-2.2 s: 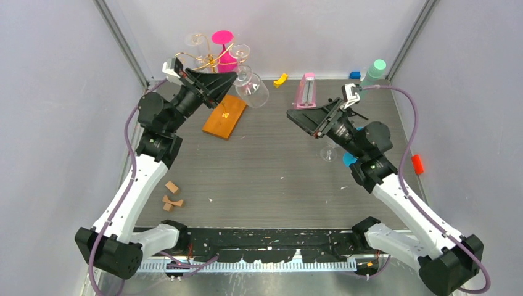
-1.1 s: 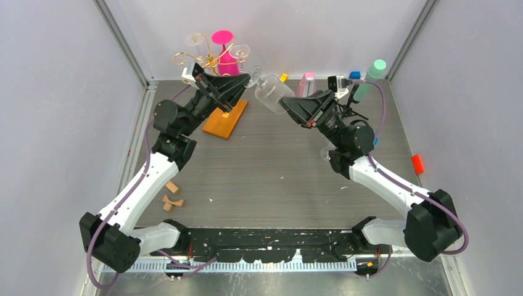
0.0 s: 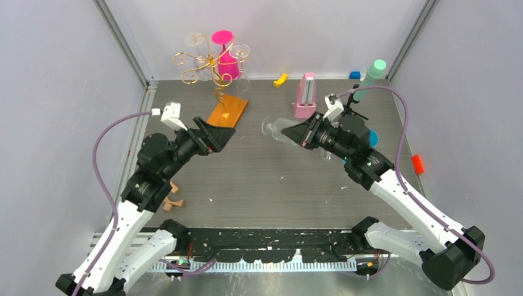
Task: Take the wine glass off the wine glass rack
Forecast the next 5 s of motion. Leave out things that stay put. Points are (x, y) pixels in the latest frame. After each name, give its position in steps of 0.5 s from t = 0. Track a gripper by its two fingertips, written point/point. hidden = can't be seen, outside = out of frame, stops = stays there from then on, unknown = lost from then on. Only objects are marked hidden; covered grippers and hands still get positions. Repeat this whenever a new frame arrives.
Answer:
short clear goblet: (282, 130) (308, 153) (308, 152) (306, 148) stops
robot's left gripper: (218, 131)/(234, 128) (202, 135)/(225, 133) (200, 138)/(223, 136) (198, 139)/(222, 137) (197, 139)/(222, 138) (196, 133)/(221, 131) (200, 83)/(226, 76) (225, 63)/(235, 53) (229, 58)/(236, 49) (233, 56)/(236, 50) (235, 52)/(236, 49)
robot's right gripper: (284, 131)/(284, 131) (305, 157)/(306, 157) (301, 151)/(302, 151) (300, 147)/(301, 147) (299, 149)/(302, 148) (296, 142)/(303, 142) (295, 131)/(302, 132) (292, 141)/(299, 143) (293, 142)/(300, 143) stops

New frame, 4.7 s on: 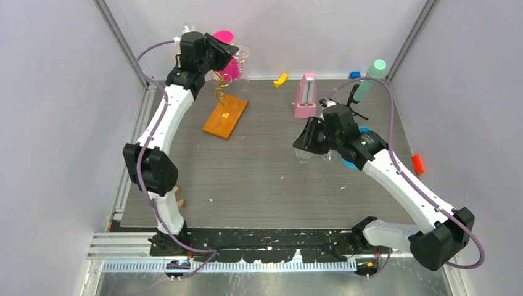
clear champagne flute: (242, 74) (242, 73) (244, 72) (246, 72) (242, 68) (239, 65) (240, 62) (254, 60) (269, 77) (275, 108) (271, 129)
robot's left gripper: (234, 54)/(237, 48) (235, 51)/(236, 50) (239, 47)/(239, 47) (241, 48)/(241, 48) (234, 45)/(234, 44) (230, 42)/(231, 41) (234, 41)/(234, 40) (244, 34)/(244, 34) (266, 54)/(266, 54) (267, 84)/(268, 84) (262, 107)/(262, 106)
robot's right gripper: (295, 145)/(301, 146) (295, 145)/(301, 146) (295, 145)/(302, 147) (295, 146)/(301, 147) (293, 145)/(299, 147) (292, 144)/(299, 146) (293, 144)/(299, 146) (291, 144)/(300, 147) (289, 142)/(298, 144) (287, 124)/(299, 120) (272, 132)/(280, 120)

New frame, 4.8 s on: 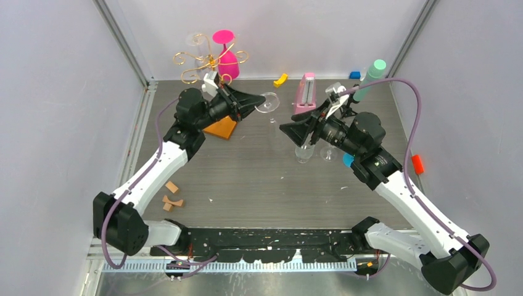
clear champagne flute: (273, 123) (269, 136) (267, 139) (267, 138) (270, 128) (272, 119) (271, 116) (272, 117) (272, 120) (271, 124) (247, 117)
robot's left gripper: (264, 99)/(264, 98) (258, 110)/(258, 109) (258, 113)/(258, 112) (255, 121)/(254, 106) (238, 147)/(241, 132) (249, 140)/(246, 130) (251, 138)/(247, 130) (253, 131)/(251, 127) (251, 129)/(251, 128) (250, 132)/(250, 132) (231, 125)/(232, 125)
robot's right gripper: (281, 125)/(292, 116) (263, 137)/(268, 128) (259, 129)/(262, 124) (258, 119)/(258, 119) (289, 94)/(289, 94) (291, 93)/(291, 93) (286, 93)/(286, 94) (288, 96)/(288, 96) (289, 99)/(289, 99) (289, 106)/(291, 110) (296, 111)/(299, 117)

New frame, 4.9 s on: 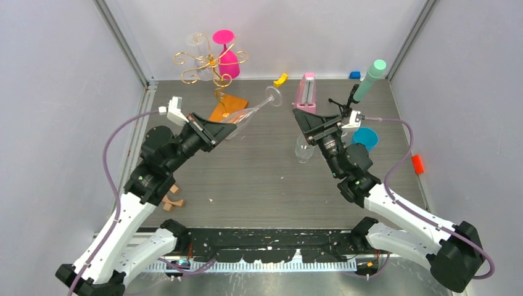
clear champagne flute: (249, 114) (233, 137) (261, 141) (275, 142) (276, 143) (278, 143) stops
robot's left gripper: (234, 125)/(235, 125) (229, 142)/(230, 142) (250, 138)/(251, 138) (273, 147)/(274, 148) (275, 143)/(276, 144) (274, 129)/(283, 139) (262, 105)/(281, 123) (194, 52)/(216, 48) (184, 41)/(191, 31) (184, 45)/(190, 35) (188, 44)/(191, 35)
robot's right gripper: (295, 110)/(297, 115) (304, 121)/(310, 128) (319, 133)/(326, 139) (333, 137)/(340, 144) (334, 139)/(342, 146) (335, 141)/(343, 149) (329, 141)/(337, 148) (320, 139)/(329, 146) (320, 140)/(327, 146) (318, 141)/(326, 147) (324, 141)/(331, 148)

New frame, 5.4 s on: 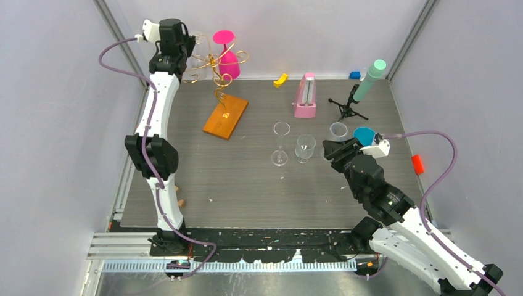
clear stemmed wine glass: (201, 57) (201, 56) (202, 45) (208, 44) (204, 44) (199, 44) (188, 52) (168, 74) (168, 108) (199, 139) (223, 152)
robot's left gripper: (191, 40)/(191, 38) (192, 37)/(193, 37) (196, 24)/(196, 24) (204, 27)/(204, 27) (204, 31)/(204, 30) (195, 30)/(195, 30) (179, 30)/(179, 29) (159, 47)/(159, 46) (154, 92)/(154, 92) (195, 126)/(195, 126) (221, 134)/(221, 133)
robot's right gripper: (325, 142)/(332, 148) (325, 142)/(332, 148) (325, 142)/(333, 148) (326, 142)/(333, 148) (325, 142)/(332, 148) (325, 142)/(332, 148) (324, 142)/(332, 149) (322, 141)/(332, 150) (312, 142)/(323, 148) (273, 151)/(281, 147) (254, 160)/(261, 150)

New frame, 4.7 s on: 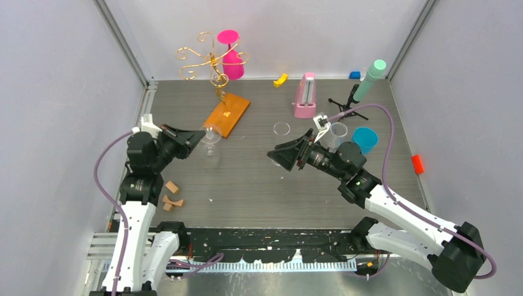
clear stemmed wine glass: (211, 147) (228, 154) (239, 160) (241, 162) (238, 163) (250, 145) (255, 133) (250, 130) (246, 129) (240, 128) (237, 128)
robot's left gripper: (203, 132)/(204, 132) (224, 134)/(224, 133) (226, 141)/(226, 140) (226, 144)/(226, 144) (225, 145)/(224, 141) (226, 151)/(222, 134) (226, 146)/(220, 132) (226, 140)/(217, 129) (222, 138)/(215, 130) (222, 136)/(216, 131) (218, 132)/(217, 132)
robot's right gripper: (268, 152)/(275, 146) (248, 165)/(254, 153) (237, 166)/(243, 153) (233, 159)/(236, 153) (230, 156)/(230, 155) (244, 134)/(244, 133) (265, 112)/(266, 112) (260, 112)/(260, 113) (256, 113)/(256, 113) (246, 113)/(247, 113) (245, 114)/(245, 114)

